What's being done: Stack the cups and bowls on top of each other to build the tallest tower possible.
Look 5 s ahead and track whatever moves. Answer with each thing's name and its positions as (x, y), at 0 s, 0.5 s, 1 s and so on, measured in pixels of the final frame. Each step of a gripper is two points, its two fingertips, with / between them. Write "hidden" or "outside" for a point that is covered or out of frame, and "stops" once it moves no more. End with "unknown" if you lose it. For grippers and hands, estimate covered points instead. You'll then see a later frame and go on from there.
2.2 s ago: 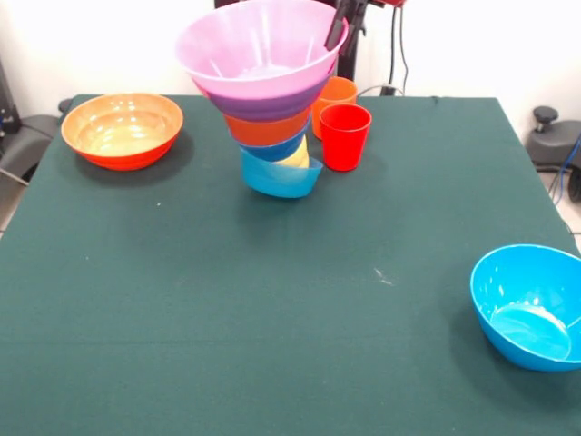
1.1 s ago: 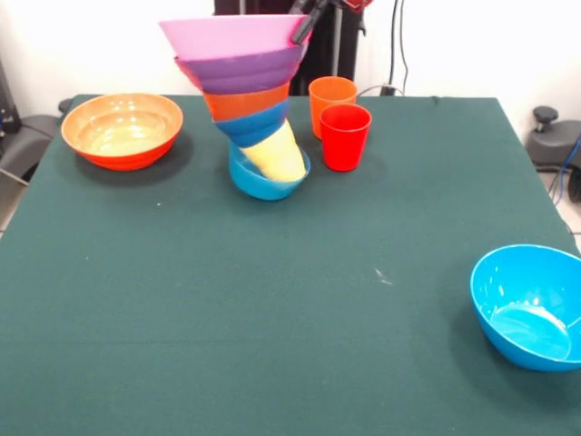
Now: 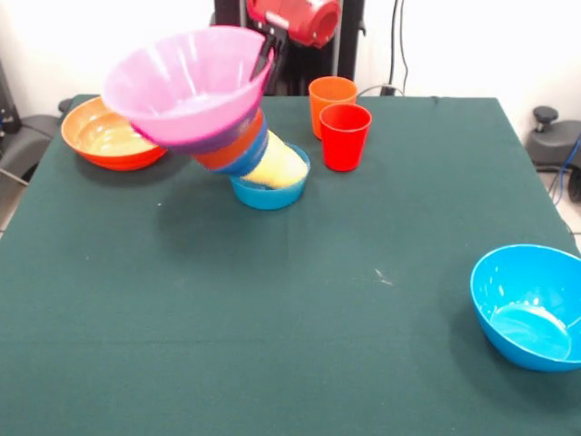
large pink bowl: (188, 88) (209, 121) (279, 125) (325, 114) (325, 96) (298, 82) (277, 78) (265, 78) (267, 90) (267, 139) (275, 187)
purple bowl: (197, 113) (218, 143) (288, 143) (331, 137) (331, 129) (314, 127) (299, 127) (286, 129) (281, 136) (273, 156) (276, 209)
small dark blue bowl: (236, 148) (245, 156) hidden hidden hidden hidden hidden hidden hidden hidden hidden
yellow cup: (275, 162) (285, 161) hidden hidden hidden hidden hidden hidden hidden hidden (280, 119)
small light blue bowl: (269, 176) (276, 174) hidden (289, 138) (290, 136) hidden hidden hidden hidden hidden (283, 121)
red cup: (345, 136) (345, 136) hidden hidden hidden (355, 130) stops
gripper: (263, 89)/(263, 89) (289, 113)/(289, 113) (359, 118)/(359, 118) (405, 98)/(405, 98) (404, 90)/(404, 90) (371, 75)/(371, 75) (345, 76)/(345, 76) (335, 77)/(335, 77) (337, 78)/(337, 78) (346, 83)/(324, 74) (346, 93)/(318, 81)

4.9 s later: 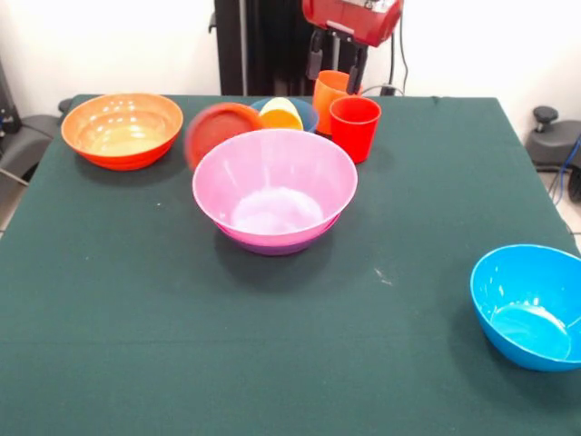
small orange bowl: (225, 140) (195, 151) (213, 142) (224, 136) stops
gripper: (348, 92)/(319, 80) (348, 92)/(319, 80) (349, 94)/(320, 82) (347, 96)/(317, 84) (347, 111)/(316, 99) (355, 124)/(324, 113) (355, 132)/(324, 120) (359, 138)/(329, 127) (381, 134)/(350, 123) (389, 129)/(357, 119) (383, 128)/(352, 117)

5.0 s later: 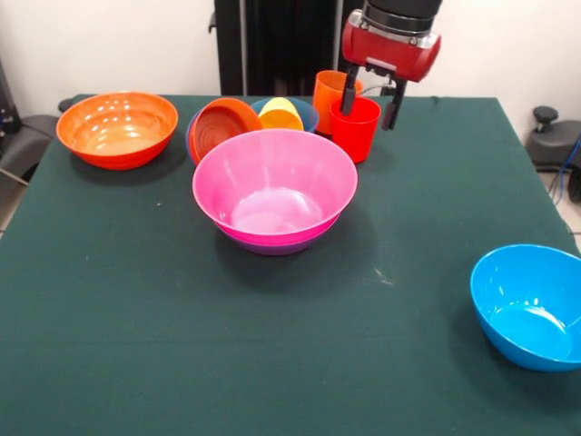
gripper: (383, 128)/(352, 117) (383, 126)/(352, 115) (393, 121)/(363, 110) (400, 113)/(371, 102) (398, 121)/(370, 111) (392, 135)/(365, 124) (380, 145)/(353, 134) (368, 146)/(342, 134) (371, 143)/(345, 132) (376, 137)/(351, 126) (405, 123)/(378, 112)

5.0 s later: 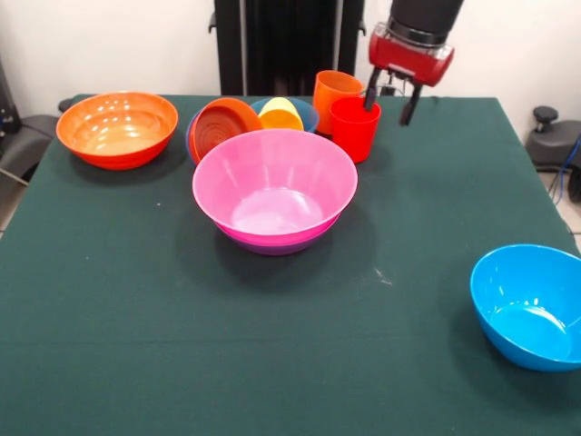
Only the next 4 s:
gripper: (405, 123)/(378, 112) (429, 115)/(402, 105) (412, 115)/(386, 105) (385, 115)/(359, 104) (380, 121)/(354, 110) (367, 132)/(342, 122) (371, 132)/(345, 123) (384, 130)/(358, 121) (401, 127)/(375, 119)

